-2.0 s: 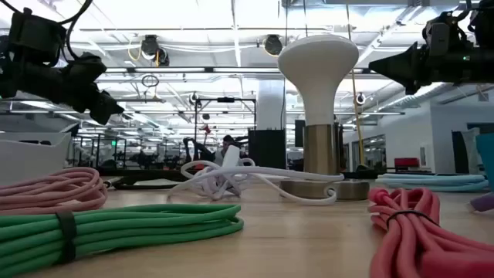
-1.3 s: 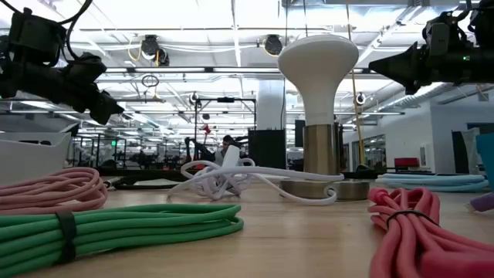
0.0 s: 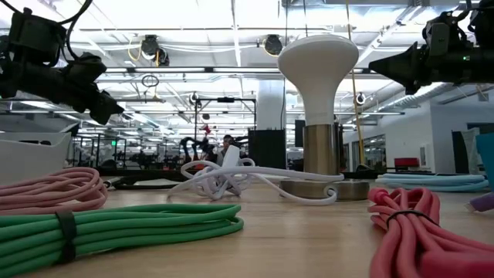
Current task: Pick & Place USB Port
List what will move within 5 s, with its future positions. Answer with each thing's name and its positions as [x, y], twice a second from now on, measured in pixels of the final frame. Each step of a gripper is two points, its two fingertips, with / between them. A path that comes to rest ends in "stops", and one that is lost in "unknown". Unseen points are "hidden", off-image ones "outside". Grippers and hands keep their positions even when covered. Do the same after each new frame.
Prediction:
light blue coiled cable: [432, 182] [432, 182] [432, 182] [432, 182] [432, 182] [432, 182] [432, 182] [432, 182] [432, 182] [432, 182] [413, 166]
robot's left gripper: [121, 108]/[125, 110] [121, 107]/[125, 110] [121, 107]/[125, 110] [128, 98]/[132, 99] [127, 12]/[121, 5] [134, 19]/[127, 11] [152, 26]/[147, 19] [157, 56]/[153, 50] [156, 62]/[152, 57] [157, 53]/[154, 48] [156, 43]/[151, 37]
robot's right gripper: [368, 68]/[368, 68] [368, 68]/[368, 68] [373, 41]/[373, 42] [383, 16]/[383, 16] [384, 14]/[384, 15] [379, 16]/[379, 17] [326, 25]/[326, 36] [382, 135]/[391, 129] [427, 148]/[433, 142] [461, 190]/[467, 180] [465, 197]/[471, 193]

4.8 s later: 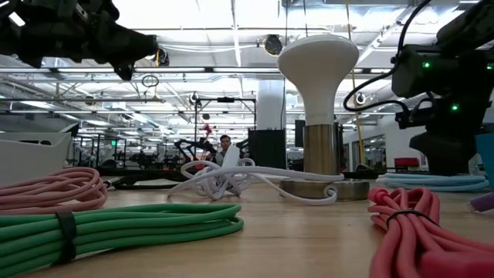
light blue coiled cable: [432, 182] [384, 142] [335, 102] [302, 80] [272, 63] [258, 86] [241, 74] [237, 80] [218, 81] [140, 82] [83, 91]
metal lamp with white bulb and cord: [321, 118] [321, 118] [321, 118] [322, 117] [323, 116] [338, 108] stops
robot's left gripper: [157, 47]/[153, 40] [156, 41]/[152, 34] [163, 58]/[160, 53] [185, 61]/[186, 54] [218, 49]/[216, 38] [220, 33]/[216, 20] [215, 44]/[212, 31] [225, 73]/[221, 60] [212, 68]/[212, 64] [121, 66]/[123, 64] [81, 71]/[83, 68]
robot's right gripper: [460, 196]/[470, 187] [444, 185]/[446, 184] [331, 87]/[332, 87] [299, 58]/[301, 58] [281, 58]/[281, 57] [251, 73]/[251, 71] [237, 58]/[238, 56] [231, 57]/[231, 56] [225, 37]/[229, 28] outside [245, 27]/[257, 17]

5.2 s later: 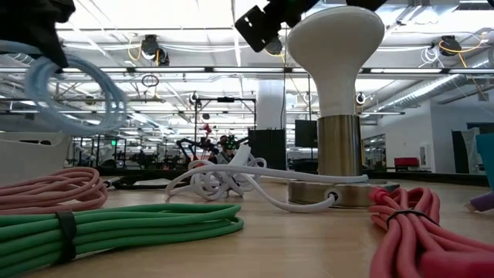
light blue coiled cable: [74, 94] [27, 71] [32, 76] [36, 80] [56, 66] [105, 22] [60, 4] [83, 14] [130, 29] [160, 34] [175, 19]
robot's left gripper: [63, 71]/[66, 68] outside [11, 31]/[15, 28] [25, 37]/[28, 34] [30, 44]/[33, 42] outside outside outside outside [149, 16]/[145, 12] outside
robot's right gripper: [251, 29]/[263, 19] [252, 31]/[264, 21] [254, 38]/[266, 27] [254, 38]/[266, 27] [256, 38]/[267, 27] [253, 37]/[265, 28] outside/[220, 8] outside outside outside outside

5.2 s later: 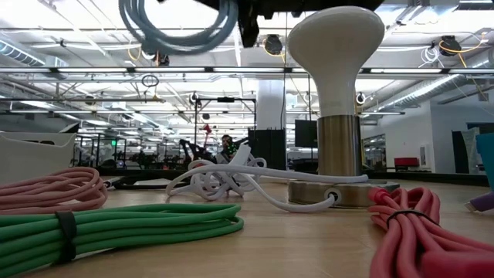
light blue coiled cable: [179, 9] hidden hidden hidden hidden hidden [143, 2] [50, 28] [17, 52] [5, 74] [1, 101]
robot's left gripper: outside outside outside outside outside outside outside [35, 3]/outside outside outside outside

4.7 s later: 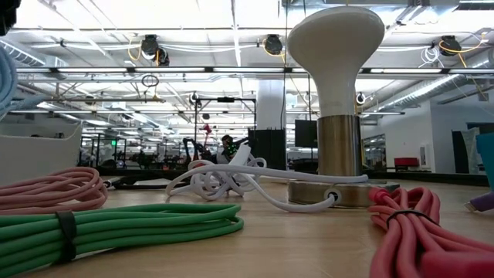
light blue coiled cable: [2, 83] [1, 113] [1, 117] [1, 119] [3, 125] [12, 138] stops
black coiled cable: [147, 181] [147, 181] [147, 181] [147, 181] [147, 181] [147, 181] [147, 181] [147, 181] [147, 181] [151, 175] [157, 165]
robot's left gripper: outside outside outside outside outside outside outside [166, 91]/[171, 90] [189, 125]/[190, 127] [162, 153]/[160, 156] [162, 168]/[161, 171]

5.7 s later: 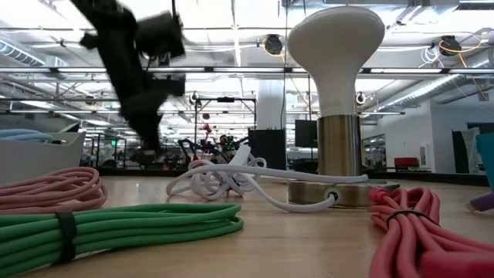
black coiled cable: [167, 151] [125, 75] [42, 78] [10, 109] [16, 135] [18, 142] stops
robot's left gripper: [158, 154]/[159, 154] [75, 95]/[77, 94] outside outside outside outside outside outside outside outside outside

